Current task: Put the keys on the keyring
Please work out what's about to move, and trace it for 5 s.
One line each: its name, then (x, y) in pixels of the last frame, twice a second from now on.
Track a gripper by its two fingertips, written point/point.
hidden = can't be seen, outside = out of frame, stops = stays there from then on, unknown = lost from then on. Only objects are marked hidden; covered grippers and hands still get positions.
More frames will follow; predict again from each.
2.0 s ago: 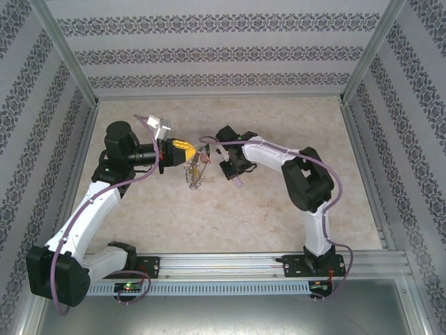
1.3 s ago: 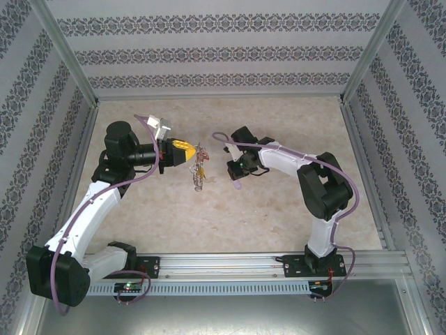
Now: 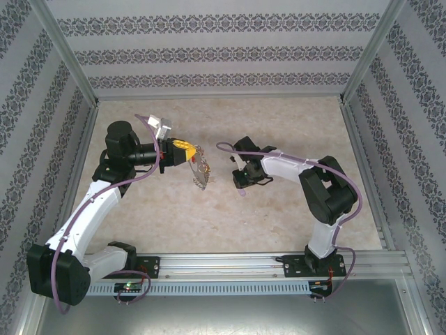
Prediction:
key with lilac tag: (241, 191) (241, 190) (241, 189) (240, 188) (240, 188) (240, 188) (239, 188) (238, 187) (234, 182) (230, 196) (232, 198)
robot's right gripper: (239, 184)/(242, 183) (239, 178)/(244, 177) (239, 181)/(244, 181) (240, 183)/(245, 183) (240, 184)/(244, 183) (239, 184)/(243, 184) (239, 184)/(240, 184) (238, 183)/(238, 183) (236, 180)/(236, 180) (234, 191)/(234, 191) (233, 194)/(235, 193)

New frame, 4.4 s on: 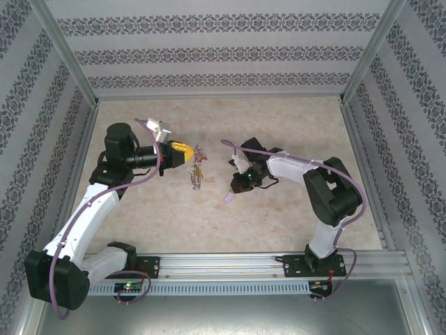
metal keyring holder with keys: (197, 166) (197, 167) (197, 166) (198, 166) (198, 167) (198, 167) (199, 167) (200, 166) (203, 160) (204, 157) (200, 162)
key with lilac tag: (229, 195) (231, 198) (232, 197) (233, 197) (233, 197) (233, 197) (232, 197) (227, 172) (224, 147) (220, 136) (213, 144)
robot's left gripper: (193, 152)/(193, 152) (193, 152)/(193, 152) (193, 152)/(193, 152) (193, 152)/(193, 152) (193, 152)/(193, 152) (193, 152)/(193, 152) (193, 152)/(193, 152) (194, 150)/(194, 150) (199, 141)/(199, 142) stops
robot's right gripper: (234, 191)/(234, 191) (233, 193)/(234, 193) (232, 184)/(237, 182) (233, 189)/(238, 187) (231, 191)/(236, 189) (230, 192)/(234, 191) (232, 191)/(232, 191) (227, 170)/(227, 170) (229, 127)/(229, 127) (220, 130)/(220, 130) (211, 137)/(211, 137)

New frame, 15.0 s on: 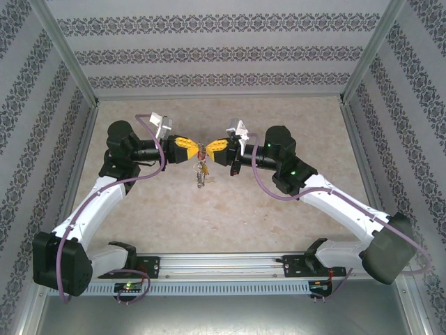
metal keyring holder with keys: (201, 165) (200, 165) (200, 170) (200, 175) stops
robot's left gripper: (198, 148)/(198, 149) (197, 149)/(197, 149) (195, 154)/(195, 154) (195, 159)/(195, 159) stops

